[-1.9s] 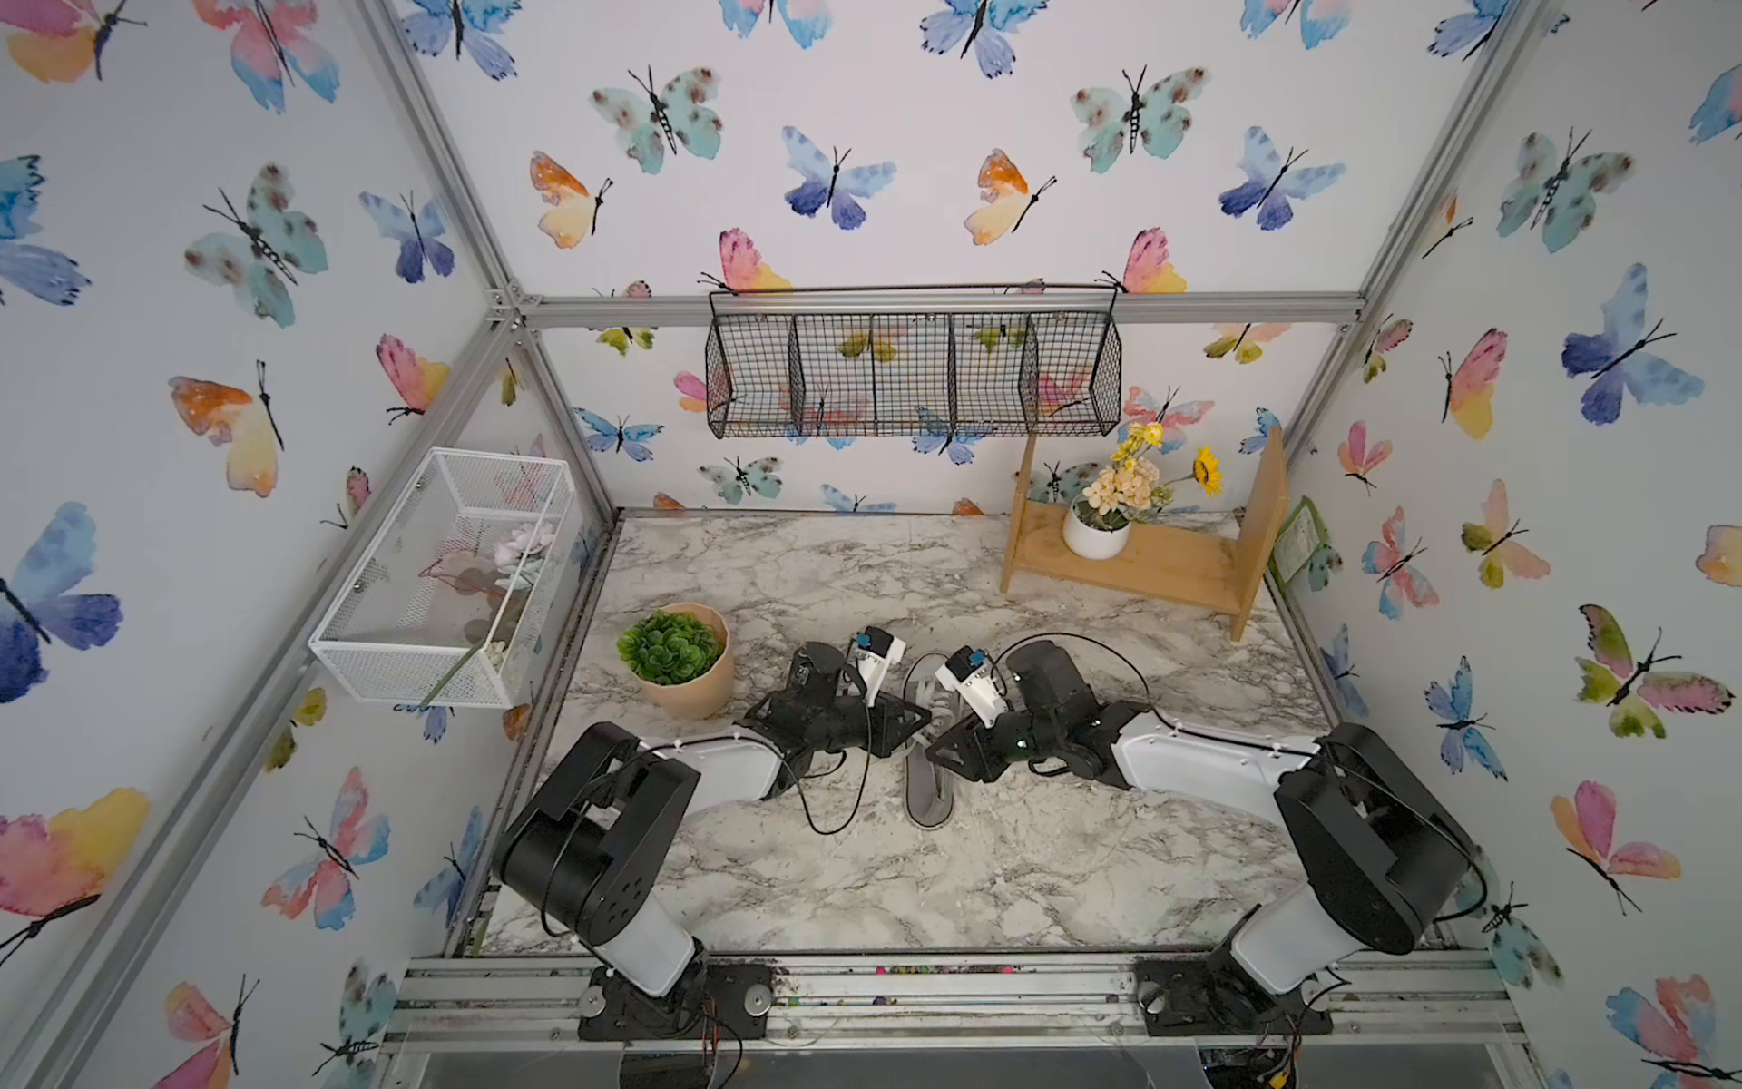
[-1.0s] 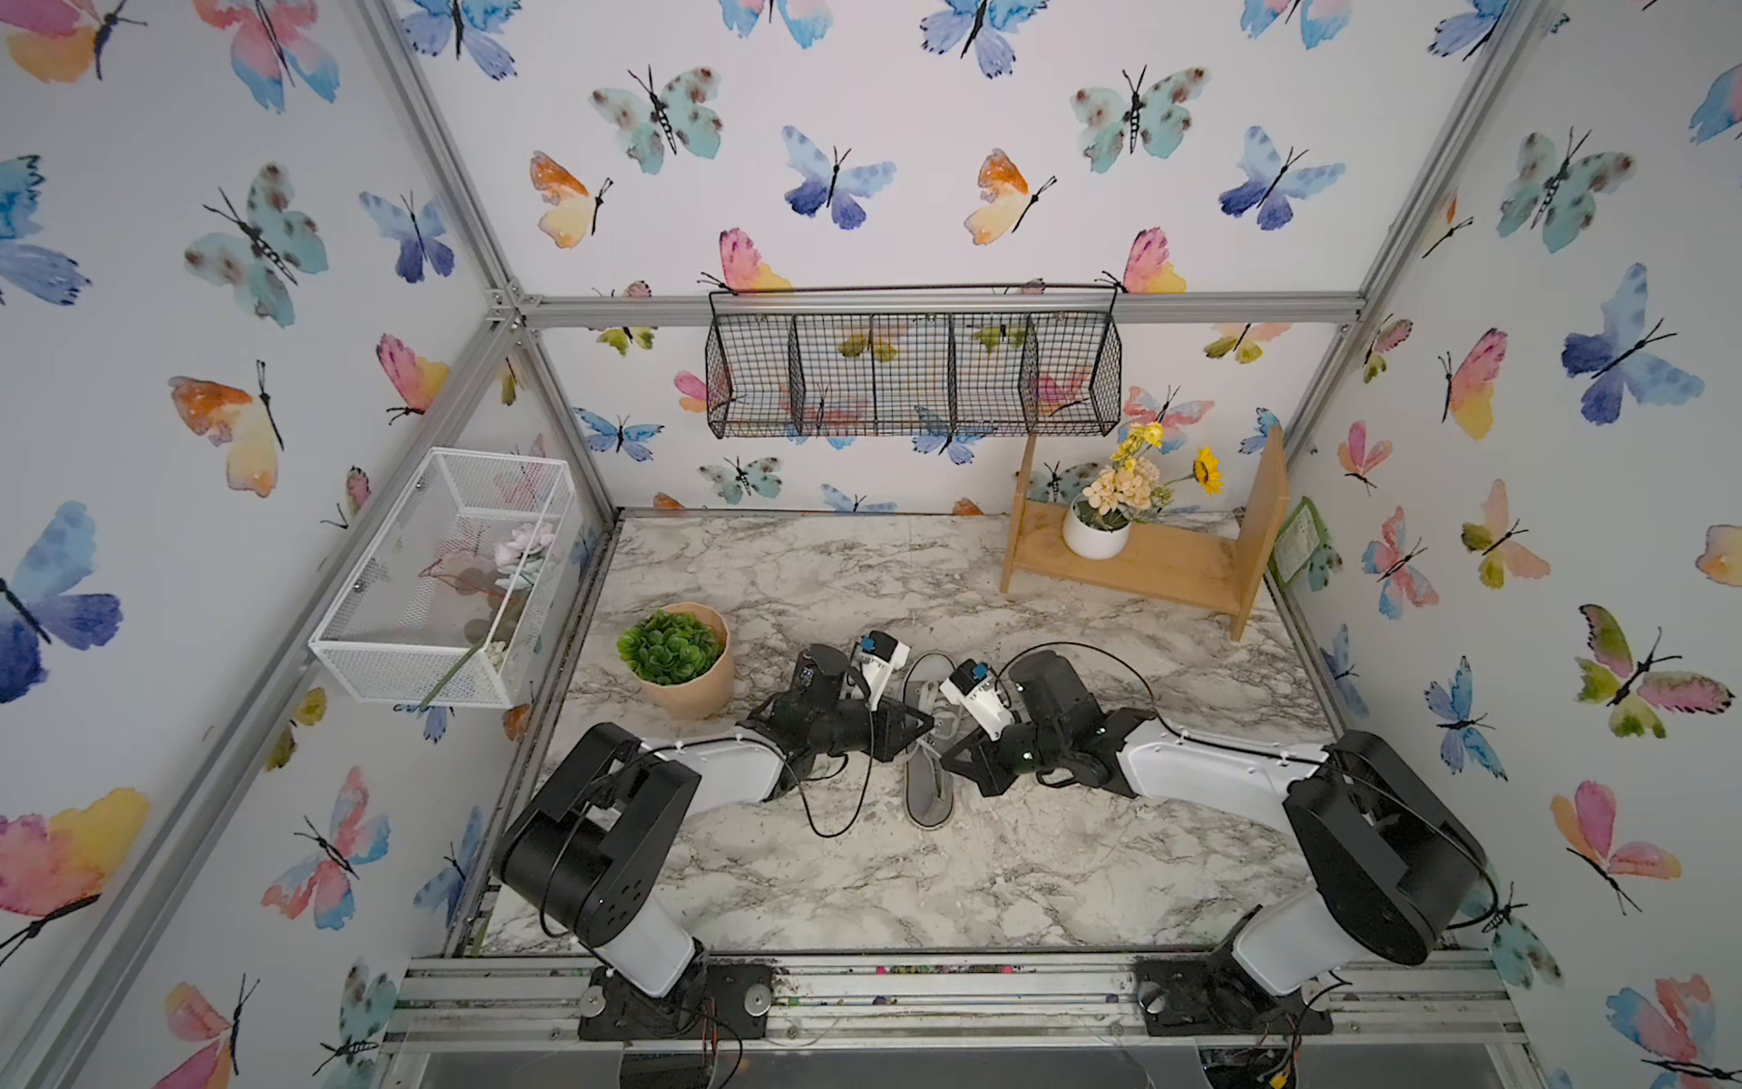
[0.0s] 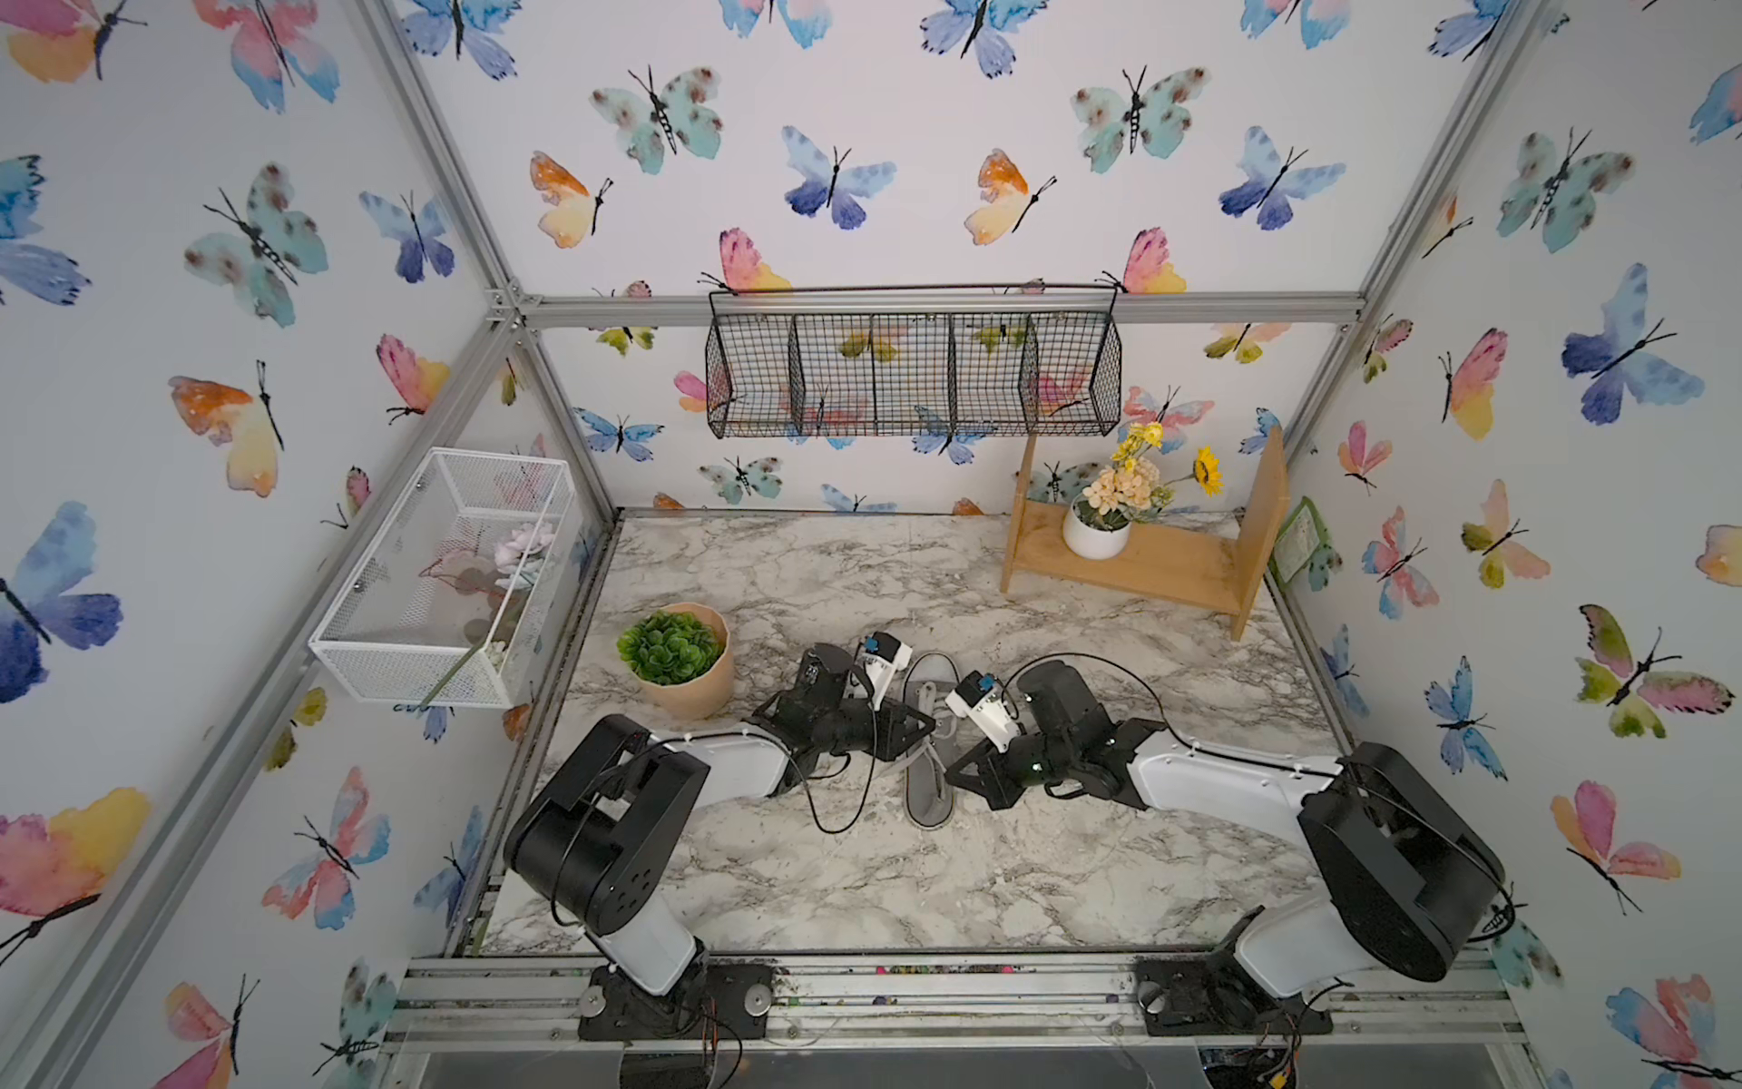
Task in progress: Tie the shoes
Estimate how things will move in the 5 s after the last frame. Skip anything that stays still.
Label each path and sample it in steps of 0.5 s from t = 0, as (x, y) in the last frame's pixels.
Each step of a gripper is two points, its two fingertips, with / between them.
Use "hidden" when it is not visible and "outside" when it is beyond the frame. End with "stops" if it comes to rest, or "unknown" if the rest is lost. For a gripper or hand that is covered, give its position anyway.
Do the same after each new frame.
right gripper: (945, 773)/(947, 779) (948, 777)/(951, 783) (953, 775)/(956, 781) (952, 754)/(955, 759) (942, 743)/(944, 748) (939, 737)/(942, 743) (939, 721)/(942, 735) (939, 721)/(942, 735) (942, 732)/(942, 743) stops

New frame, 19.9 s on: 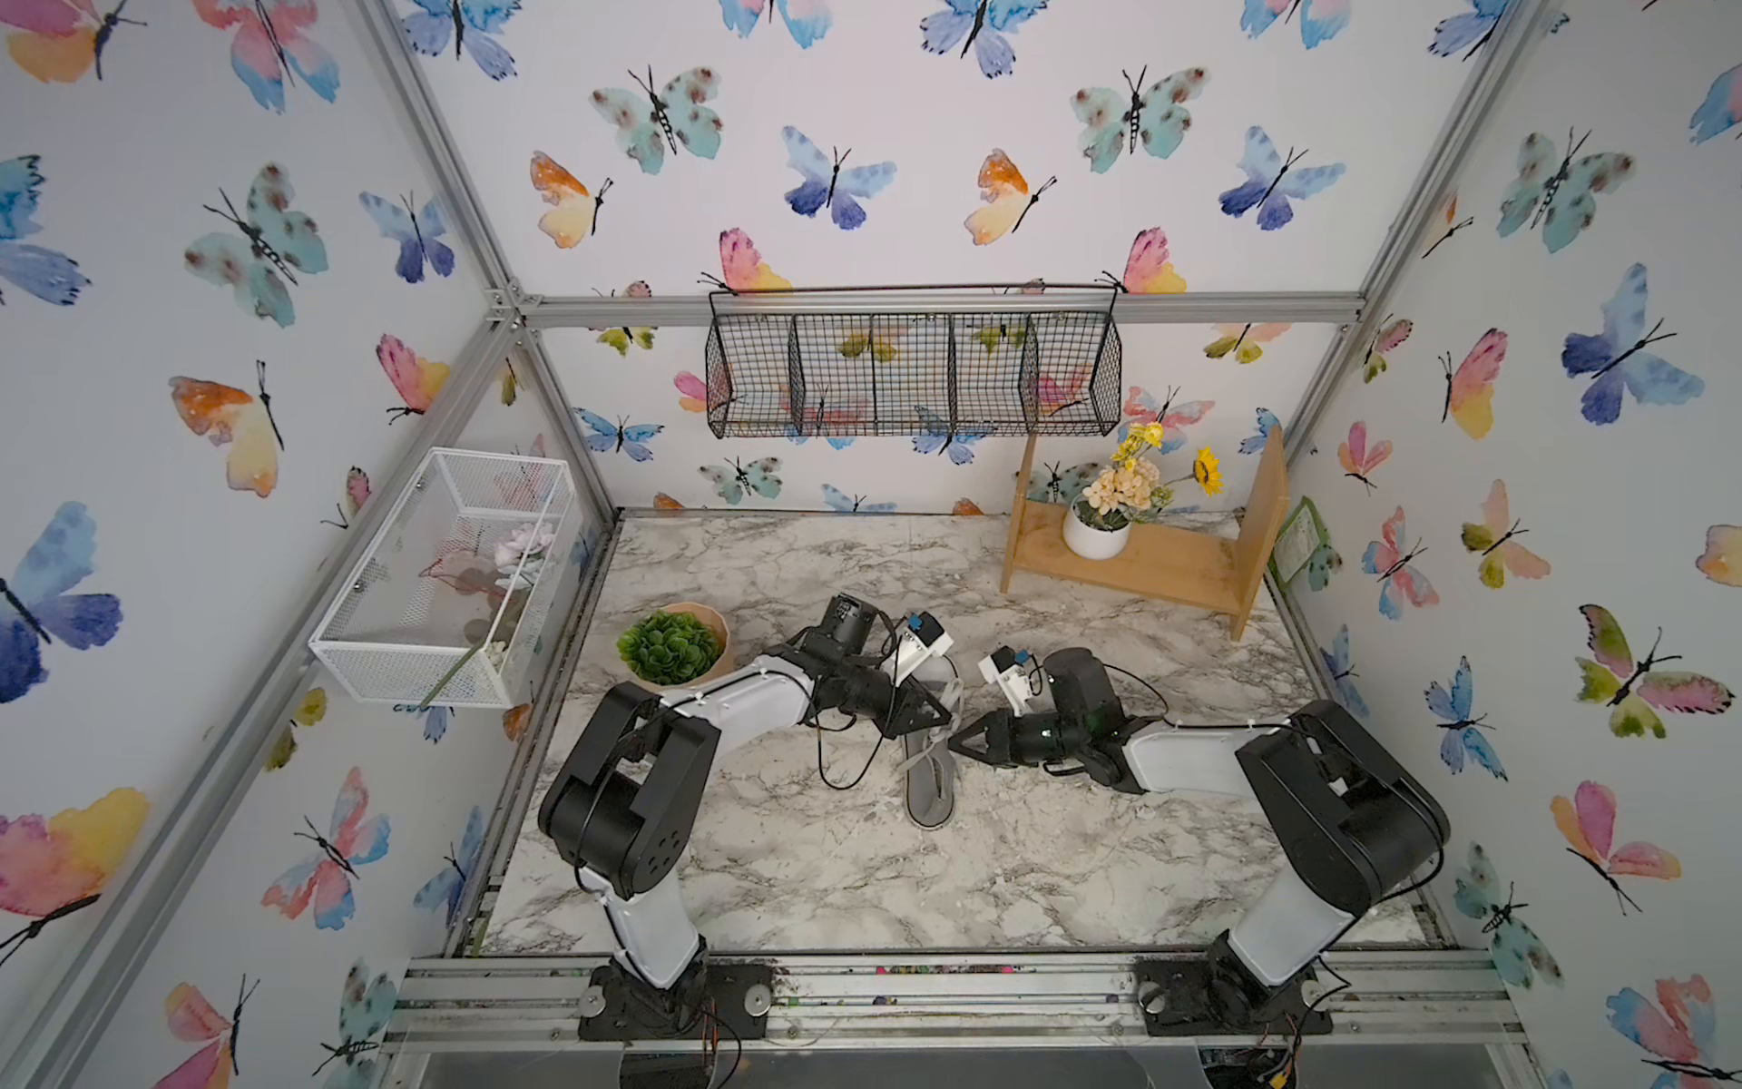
right gripper: (947, 741)/(950, 746) (950, 727)/(950, 738) (952, 713)/(950, 726) (950, 708)/(947, 721) (947, 716)/(947, 727) (945, 727)/(945, 735) (945, 719)/(945, 727) (941, 706)/(942, 716) (939, 707)/(942, 716) (941, 723)/(942, 729) (940, 731)/(940, 737)

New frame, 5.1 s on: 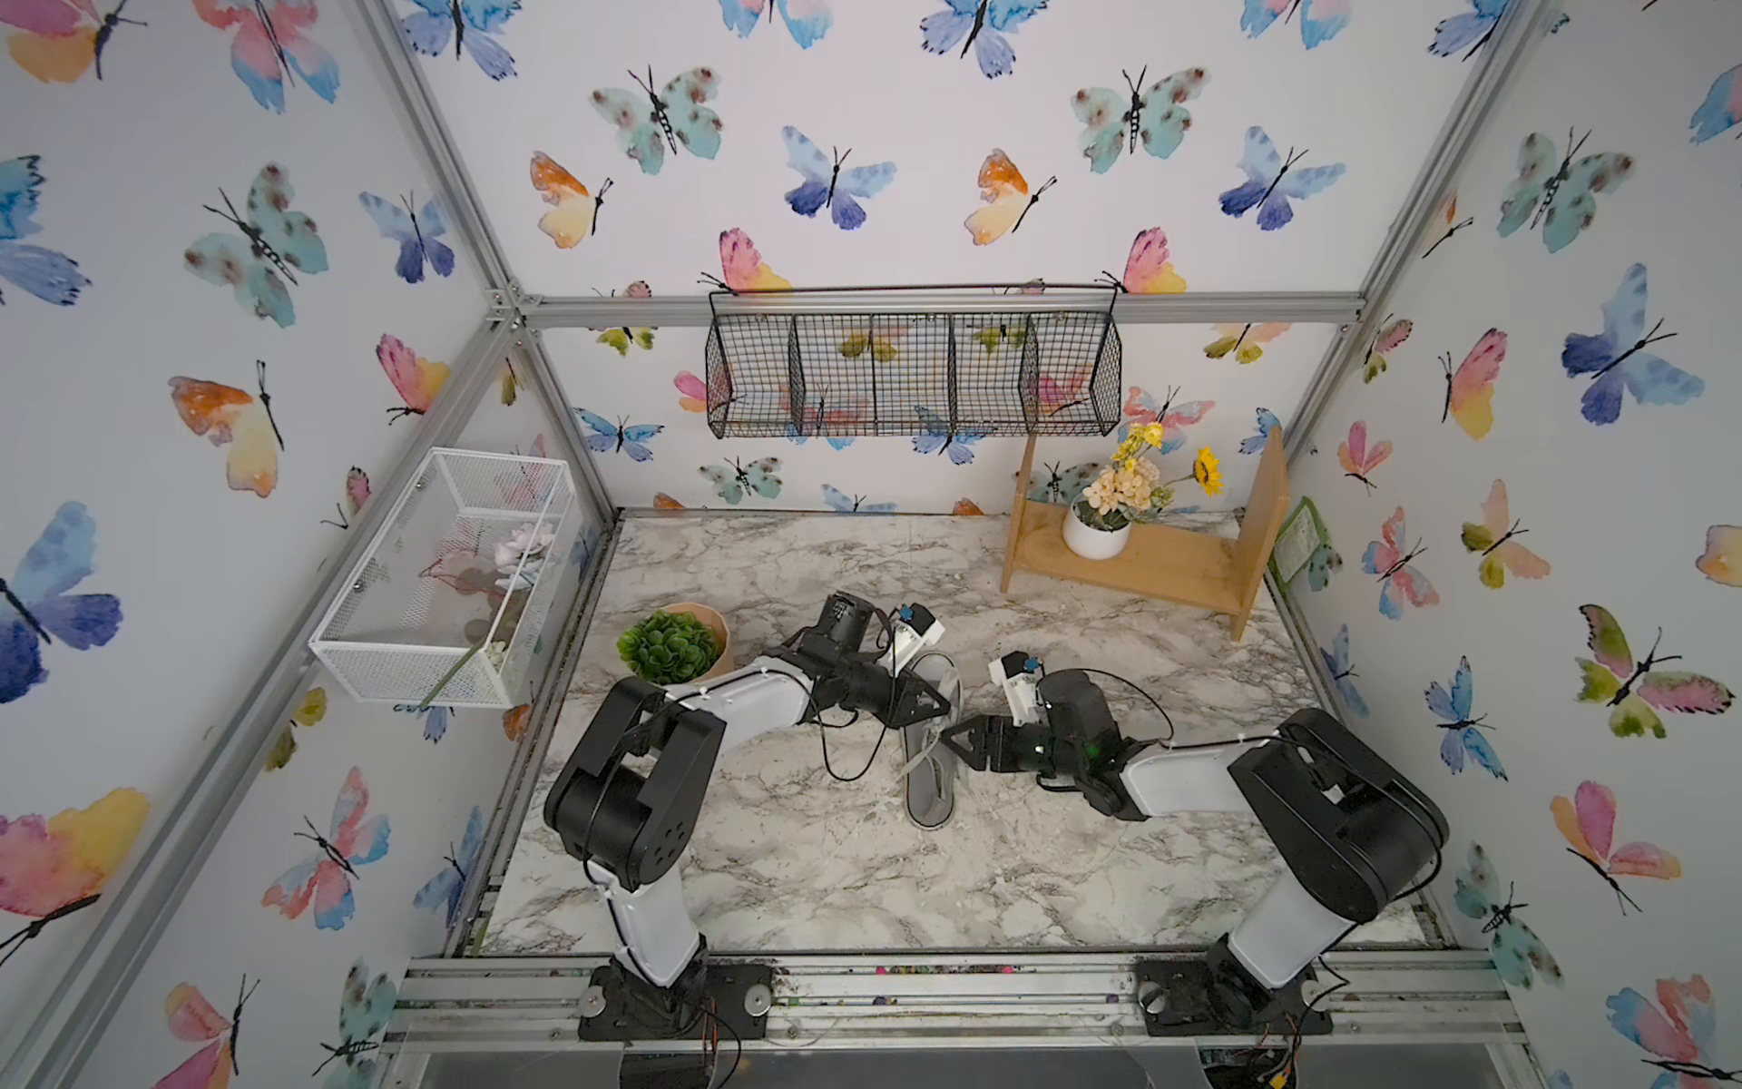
right gripper: (939, 732)/(939, 738) (955, 726)/(955, 731) (967, 698)/(967, 703) (960, 715)/(960, 721) (955, 726)/(955, 732) (954, 738)/(954, 743) (953, 749)/(953, 754) (952, 744)/(952, 751) (949, 733)/(949, 743) stops

